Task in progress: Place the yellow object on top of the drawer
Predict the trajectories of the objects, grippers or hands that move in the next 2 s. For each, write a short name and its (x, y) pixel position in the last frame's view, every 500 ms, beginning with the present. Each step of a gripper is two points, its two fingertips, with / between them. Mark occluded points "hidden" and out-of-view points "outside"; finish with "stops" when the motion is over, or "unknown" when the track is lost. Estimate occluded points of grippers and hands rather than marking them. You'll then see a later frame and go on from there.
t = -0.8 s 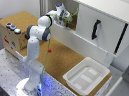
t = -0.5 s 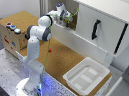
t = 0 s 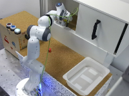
yellow block: (66, 21) (64, 19) (58, 18) hidden hidden
gripper: (68, 20)/(65, 19) (66, 18)/(64, 18) (59, 17)/(57, 16) (52, 19)/(49, 19) (43, 20)/(40, 20)

